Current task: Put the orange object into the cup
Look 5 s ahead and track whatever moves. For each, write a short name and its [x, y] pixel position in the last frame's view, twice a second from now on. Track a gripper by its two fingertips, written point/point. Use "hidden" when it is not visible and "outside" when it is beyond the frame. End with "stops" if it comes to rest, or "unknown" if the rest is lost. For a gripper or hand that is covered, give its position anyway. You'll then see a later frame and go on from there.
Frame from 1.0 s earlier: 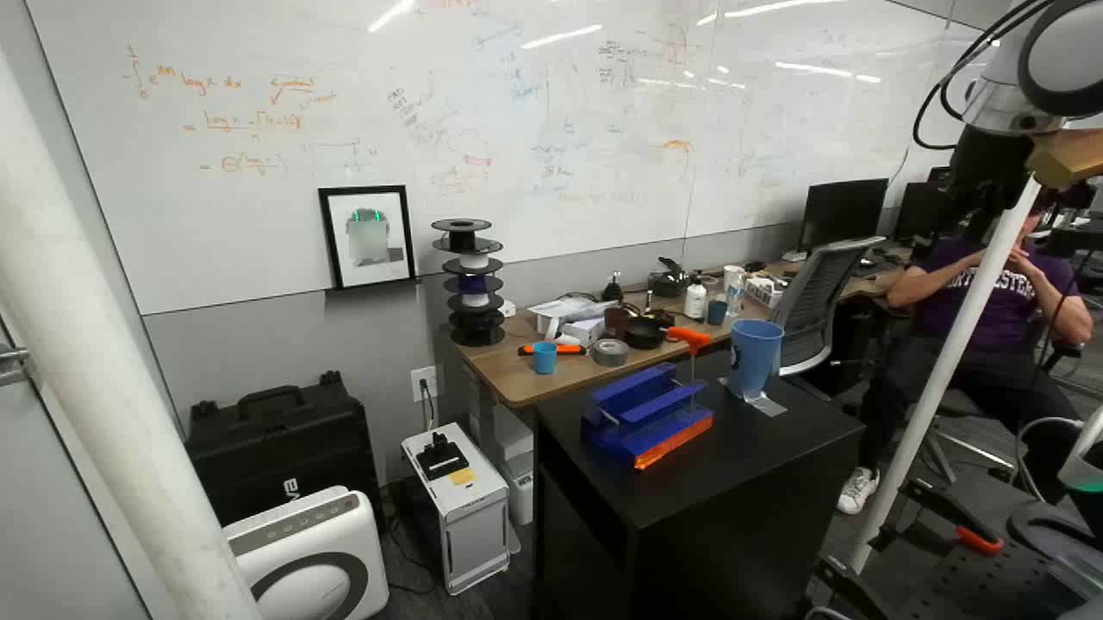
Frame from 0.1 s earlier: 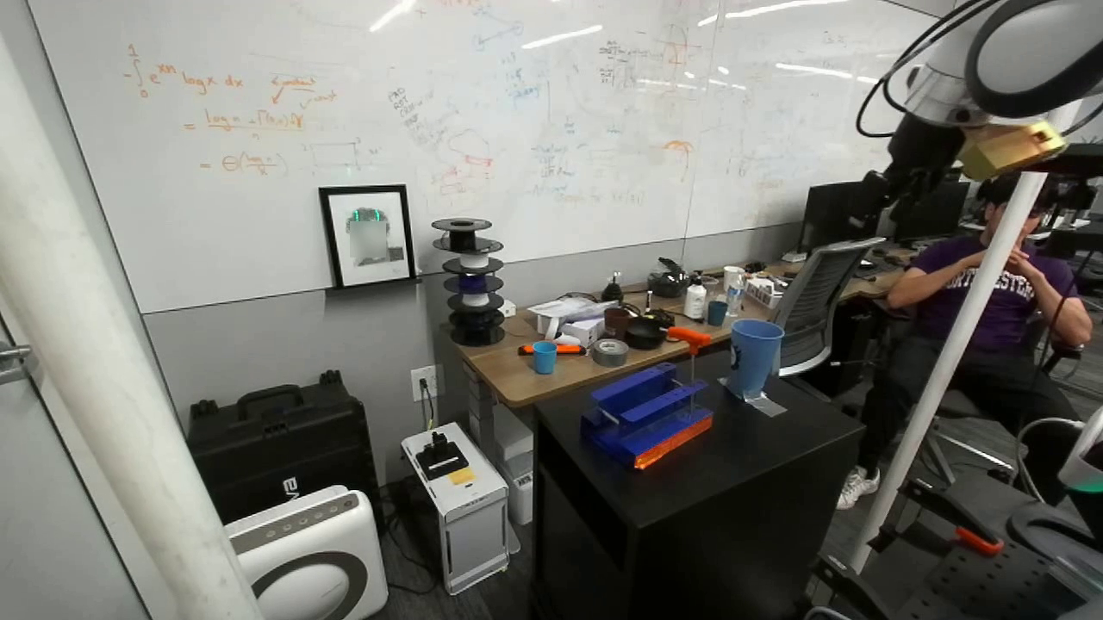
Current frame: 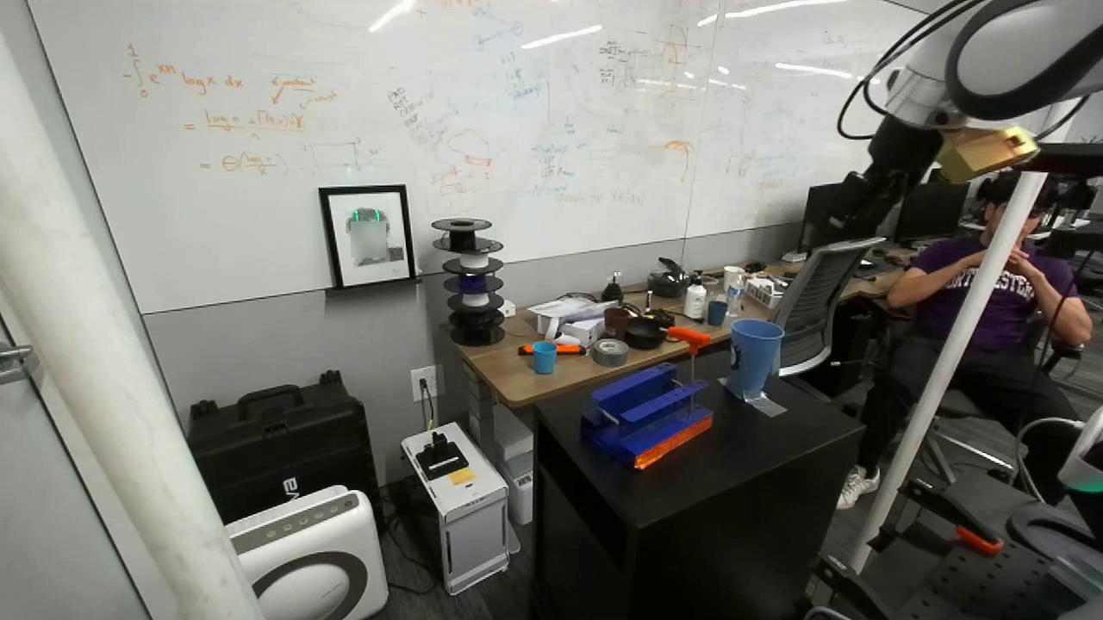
orange T-handle hex key: [691, 355] [691, 355] [691, 355] [692, 356] [697, 351] [704, 330] [720, 289] [757, 261] [781, 268] [762, 311] [746, 339]
gripper: [867, 222]/[829, 239] [736, 271]/[709, 280] [718, 316]/[694, 323] [692, 348]/[679, 353] [687, 352]/[685, 354] [697, 331]/[694, 333] [709, 291]/[707, 293] [751, 248]/[748, 250] [778, 266]/[775, 268] [755, 308]/[752, 310] [755, 295]/[740, 303]

